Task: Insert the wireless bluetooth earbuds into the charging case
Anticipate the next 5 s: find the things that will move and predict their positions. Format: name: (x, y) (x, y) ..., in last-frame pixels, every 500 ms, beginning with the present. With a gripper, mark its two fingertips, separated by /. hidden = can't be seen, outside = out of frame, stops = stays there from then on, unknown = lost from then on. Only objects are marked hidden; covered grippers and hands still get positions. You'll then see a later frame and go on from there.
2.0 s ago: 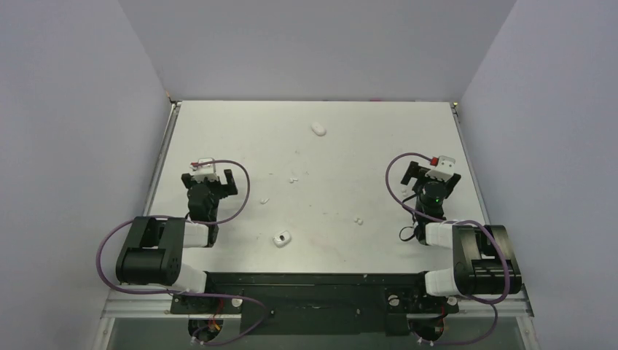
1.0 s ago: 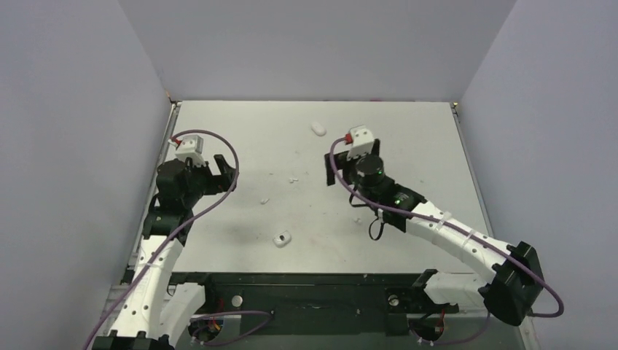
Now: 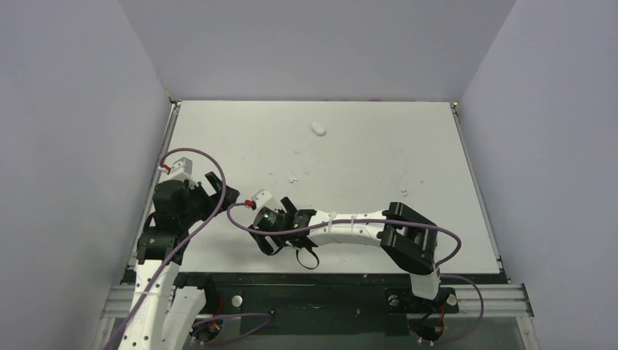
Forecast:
robot's left gripper: (215, 202)/(237, 192) (214, 201)/(236, 191) (216, 200)/(237, 190) (216, 199)/(237, 189) (223, 199)/(240, 192) (248, 179)/(261, 178) (270, 185)/(281, 187) (282, 193)/(283, 194) (277, 188)/(279, 189) (273, 196)/(275, 200) (275, 204)/(276, 208)
robot's right gripper: (267, 242)/(289, 224) (272, 244)/(289, 231) (274, 243)/(285, 234) (278, 244)/(290, 235) (287, 239)/(297, 231) (289, 195)/(302, 184) (280, 198)/(292, 184) (273, 199)/(284, 184) (277, 195)/(297, 171) (269, 213)/(279, 192) (270, 220)/(274, 206)

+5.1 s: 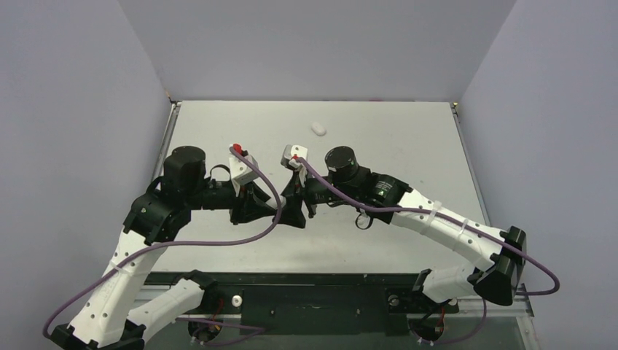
robot's left gripper: (275, 205)/(276, 210) (275, 206)/(276, 211) (275, 207)/(276, 211) (275, 204)/(276, 210) (273, 195)/(275, 203) (279, 200)/(280, 205) (282, 205)/(283, 210) (281, 203)/(282, 205) (276, 189)/(277, 192) (275, 187)/(275, 190) (278, 197)/(279, 200)
robot's right gripper: (273, 220)/(277, 203) (279, 214)/(282, 203) (275, 216)/(276, 213) (276, 216)/(277, 211) (280, 218)/(280, 213) (282, 219)/(283, 214) (283, 220)/(283, 215) (283, 219)/(283, 215) (278, 209)/(279, 204) (277, 207)/(278, 202) (280, 215)/(280, 210)

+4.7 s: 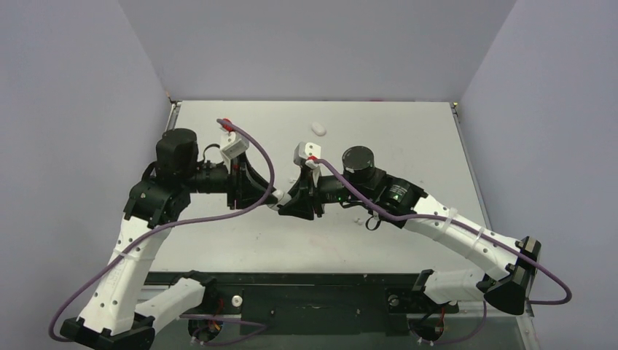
white charging case: (280, 198) (283, 203) (283, 203) (280, 203) (279, 206) (278, 205) (280, 203) (280, 202) (280, 196) (288, 190) (300, 179)
robot's left gripper: (277, 194)/(278, 198) (280, 197)/(280, 201) (281, 205)/(282, 212) (280, 208)/(281, 212) (279, 211)/(279, 216) (277, 208)/(278, 216) (277, 197)/(278, 205) (277, 196)/(279, 207) (274, 188)/(278, 199) (267, 167)/(273, 176) (253, 159)/(261, 166)

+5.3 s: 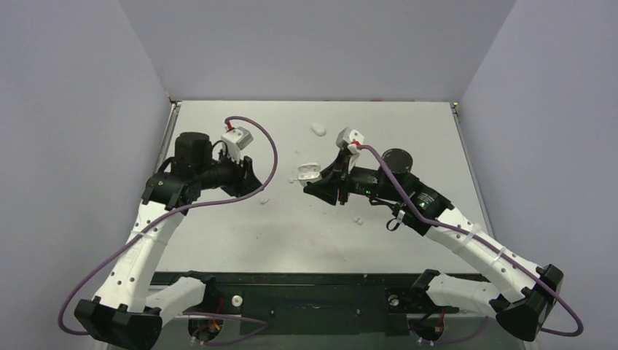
white charging case: (308, 173) (294, 167) (280, 162) (281, 161) (283, 158) (280, 159) (278, 161) (277, 163) (278, 168) stops
robot's left gripper: (256, 181)/(263, 186) (265, 173)/(269, 180) (269, 165)/(271, 175) (270, 165)/(271, 175) (270, 166)/(270, 177) (273, 164)/(273, 168) (273, 161)/(273, 167) (272, 154)/(273, 164) (275, 156)/(276, 165) (274, 167)/(275, 175) (275, 169)/(276, 174)
robot's right gripper: (303, 189)/(305, 185) (292, 170)/(294, 165) (273, 179)/(274, 173) (273, 180)/(273, 174) (277, 175)/(277, 170) (271, 179)/(271, 174) (270, 178)/(270, 173) (270, 182)/(270, 177) (270, 184)/(270, 179) stops

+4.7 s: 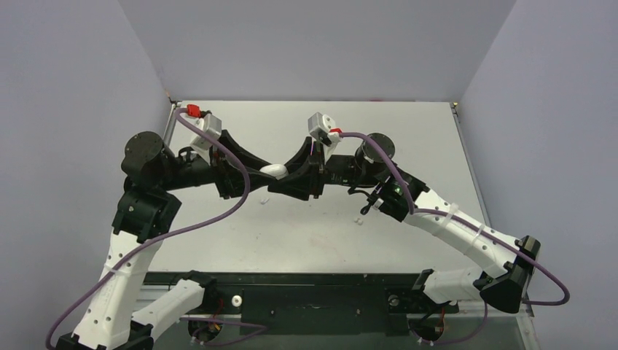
white charging case: (274, 171) (276, 172) (277, 170) (276, 170) (275, 185) stops
robot's left gripper: (275, 170)/(275, 175) (276, 170)/(277, 175) (276, 168)/(277, 172) (275, 167)/(276, 172) (266, 145)/(268, 149) (265, 158)/(266, 167) (269, 171)/(272, 182) (270, 169)/(272, 176) (272, 174)/(274, 180) stops
robot's right gripper: (268, 188)/(268, 183) (270, 189)/(270, 184) (271, 188)/(271, 183) (270, 188)/(271, 183) (273, 204)/(273, 199) stops

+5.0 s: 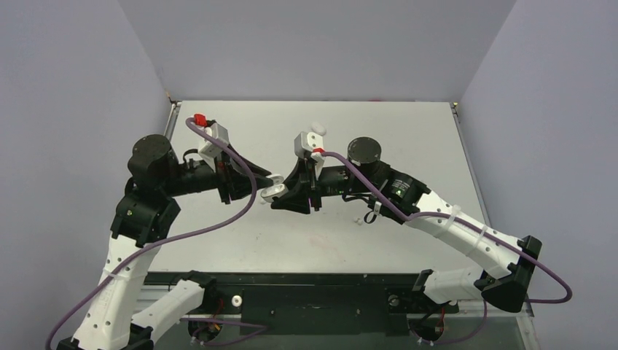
white charging case: (273, 188) (254, 173) (228, 179) (218, 185) (219, 184) (220, 183) (221, 183) (221, 183) (224, 183) (234, 185) (246, 188)
robot's left gripper: (272, 176)/(272, 179) (248, 164)/(250, 166) (220, 172)/(222, 173) (207, 181)/(210, 181) (208, 180)/(210, 180) (210, 180)/(212, 180) (211, 180)/(213, 180) (211, 180)/(214, 180) (212, 180)/(214, 180) (214, 180)/(217, 180) (238, 182)/(240, 183)
robot's right gripper: (271, 204)/(271, 199) (273, 191)/(280, 167) (294, 147)/(311, 140) (289, 170)/(301, 164) (287, 176)/(294, 172) (286, 178)/(292, 174) (285, 183)/(291, 178) (287, 186)/(293, 182) (288, 185)/(292, 183) (287, 185)/(289, 184) (280, 142)/(282, 140)

